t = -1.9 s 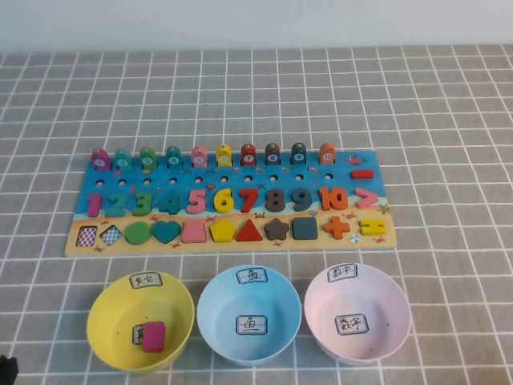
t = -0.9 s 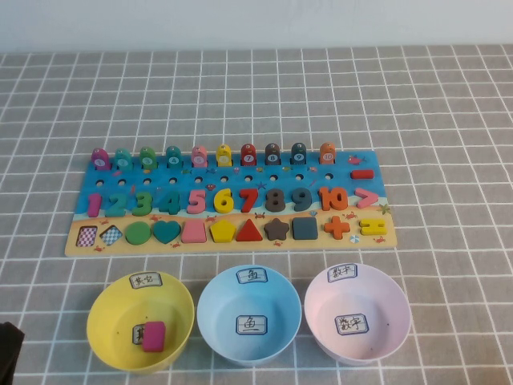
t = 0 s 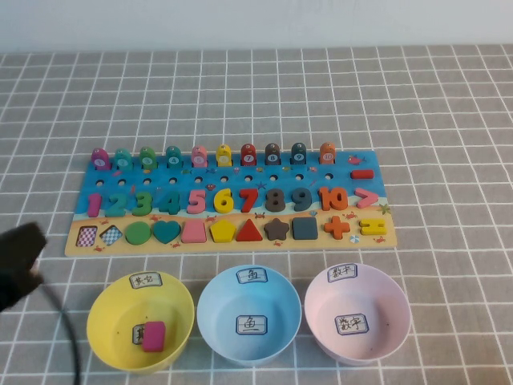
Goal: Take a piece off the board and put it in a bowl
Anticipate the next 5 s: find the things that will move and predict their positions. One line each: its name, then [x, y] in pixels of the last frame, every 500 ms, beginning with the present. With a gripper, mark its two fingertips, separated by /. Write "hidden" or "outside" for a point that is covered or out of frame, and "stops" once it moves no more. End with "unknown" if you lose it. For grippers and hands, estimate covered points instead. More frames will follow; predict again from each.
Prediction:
robot's left gripper: [36, 236]/[36, 236] [77, 196]/[77, 196] [88, 195]/[88, 195] [86, 201]/[97, 202] [74, 198]/[93, 199] [77, 210]/[96, 212] [79, 206]/[98, 208] [79, 208]/[98, 209] [79, 208]/[98, 210] [80, 213]/[99, 214] [82, 213]/[98, 214]

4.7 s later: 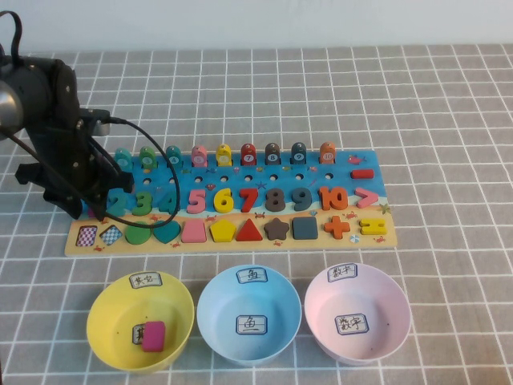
magenta number 1 piece: [95, 205] [95, 205] [95, 205] [95, 205] [94, 201] [89, 198] [85, 197] hidden hidden hidden hidden
robot's left gripper: [80, 213]/[99, 215] [84, 211]/[97, 212] [86, 208]/[98, 209] [87, 208]/[97, 209] [89, 209]/[95, 209] [86, 199]/[91, 200] [91, 173]/[97, 174] [117, 163]/[123, 165] [96, 261]/[102, 262] [142, 257]/[148, 258] [253, 277]/[258, 280]

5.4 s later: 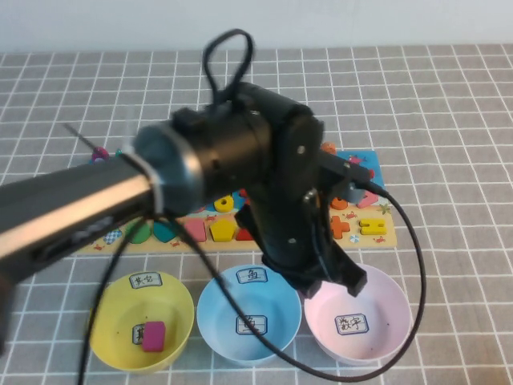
magenta number 1 piece: [311, 286] hidden hidden hidden [329, 312] [325, 309] [322, 306] [323, 303] stops
robot's left gripper: [304, 284]/[310, 287] [326, 292]/[331, 296] [330, 301]/[335, 305] [332, 306]/[336, 310] [329, 307]/[333, 312] [322, 307]/[326, 311] [320, 300]/[333, 314] [330, 278]/[343, 291] [312, 240]/[313, 240] [174, 286]/[174, 286] [87, 292]/[87, 292]

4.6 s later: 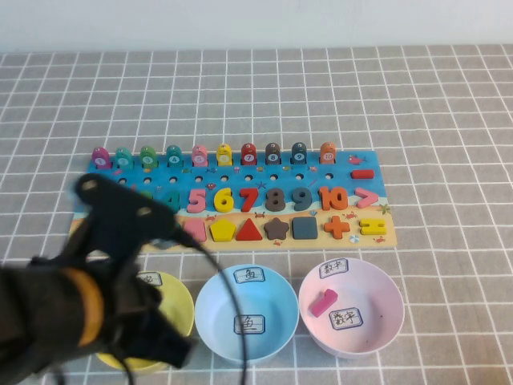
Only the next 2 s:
robot's left gripper: [153, 301]/[154, 301] [80, 284]/[80, 284] [126, 256]/[126, 256] [188, 280]/[188, 280] [40, 252]/[40, 252]

